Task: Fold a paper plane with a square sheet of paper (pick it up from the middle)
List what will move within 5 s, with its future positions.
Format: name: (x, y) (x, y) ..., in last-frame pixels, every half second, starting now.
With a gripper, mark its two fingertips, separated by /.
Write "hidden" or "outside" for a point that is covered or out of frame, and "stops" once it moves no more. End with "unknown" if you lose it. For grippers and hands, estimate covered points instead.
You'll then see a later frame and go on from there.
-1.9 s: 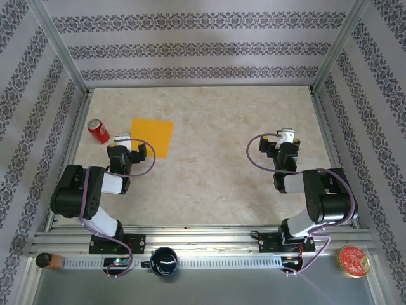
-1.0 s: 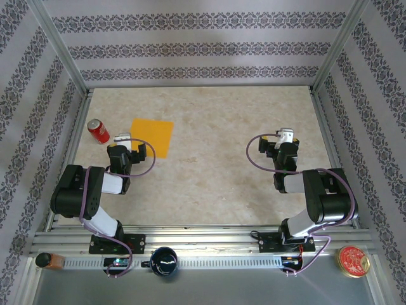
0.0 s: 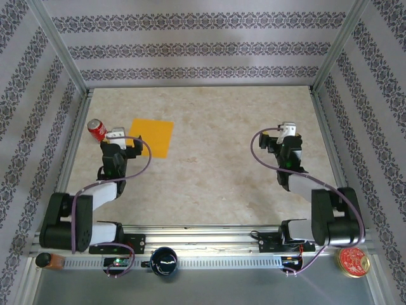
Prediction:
orange square paper sheet: (150, 138) (150, 138) (150, 139) (151, 139) (162, 150) (181, 166) (180, 169) (180, 169) stops
robot's left gripper: (112, 137)/(135, 136) (127, 131)/(148, 129) (141, 134)/(160, 130) (146, 145)/(164, 139) (157, 154)/(175, 148) (177, 172)/(195, 165) (168, 158)/(190, 155) (169, 164)/(186, 164) (170, 173)/(186, 171) (173, 166)/(189, 165) (172, 168)/(189, 169)
robot's right gripper: (266, 132)/(288, 134) (255, 130)/(273, 136) (227, 146)/(245, 150) (223, 147)/(241, 152) (223, 148)/(241, 154) (221, 155)/(239, 161) (219, 156)/(238, 161) (216, 154)/(234, 159) (216, 152)/(234, 159) (218, 155)/(235, 162) (214, 158)/(231, 165)

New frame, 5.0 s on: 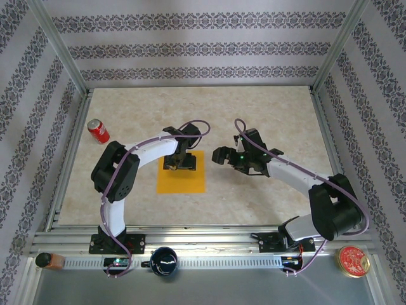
orange square paper sheet: (181, 172) (181, 172) (181, 172) (181, 172) (181, 172) (182, 172) (184, 171) (194, 167) (211, 162) (214, 166) (210, 169)
robot's left gripper: (172, 168)/(189, 169) (172, 169)/(190, 171) (172, 171)/(190, 172) (172, 170)/(190, 171) (172, 171)/(190, 172) (173, 172)/(190, 172) (177, 171)/(186, 171) (189, 166)/(195, 165) (210, 160)/(214, 157) (207, 167)/(212, 164) (200, 171)/(207, 167)
robot's right gripper: (214, 158)/(231, 165) (212, 159)/(229, 165) (212, 159)/(229, 165) (212, 159)/(229, 165) (212, 159)/(229, 165) (212, 159)/(229, 165) (213, 157)/(230, 164) (222, 153)/(239, 162) (238, 149)/(252, 160) (229, 150)/(241, 160) (223, 155)/(235, 165)

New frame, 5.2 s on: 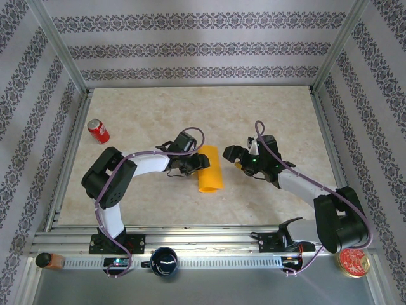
robot's left gripper: (198, 170)/(207, 166) (192, 170)/(203, 167) (189, 170)/(200, 169) stops

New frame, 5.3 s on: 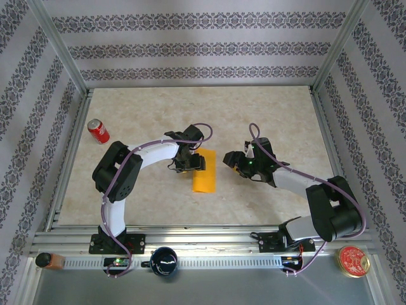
robot's left gripper: (187, 171)/(201, 170) (188, 171)/(201, 170) (188, 171)/(201, 170) (187, 171)/(201, 170) (188, 171)/(201, 170) (192, 169)/(204, 166) (208, 159)/(208, 159) (204, 169)/(204, 169) (202, 169)/(202, 169) (205, 170)/(205, 170) (201, 175)/(202, 175)
robot's right gripper: (223, 160)/(231, 167) (220, 168)/(221, 169) (211, 168)/(212, 169) (210, 171)/(210, 171) (210, 171)/(210, 171) (214, 169)/(214, 169) stops

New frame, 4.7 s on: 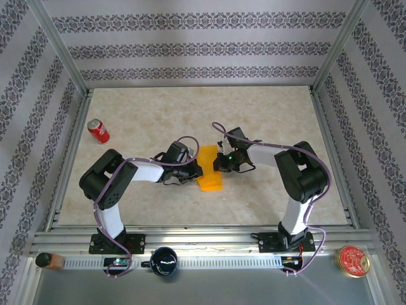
robot's left gripper: (202, 175)/(203, 175) (203, 172)/(203, 171) (201, 180)/(201, 180) (203, 177)/(203, 177) (202, 187)/(202, 187) (202, 184)/(203, 183) (203, 190)/(204, 190) (201, 195)/(202, 194) (204, 177)/(205, 176) (203, 184)/(205, 184) (203, 194)/(205, 194)

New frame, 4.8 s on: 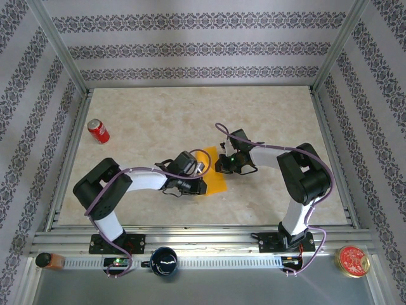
robot's left gripper: (204, 192)/(206, 192) (203, 176)/(205, 176) (204, 164)/(206, 163) (201, 166)/(203, 165) (201, 160)/(203, 159) (202, 157)/(203, 156) (202, 155)/(204, 154) (198, 152)/(200, 151) (195, 146)/(197, 145) (203, 156)/(204, 155) (202, 162)/(203, 162)

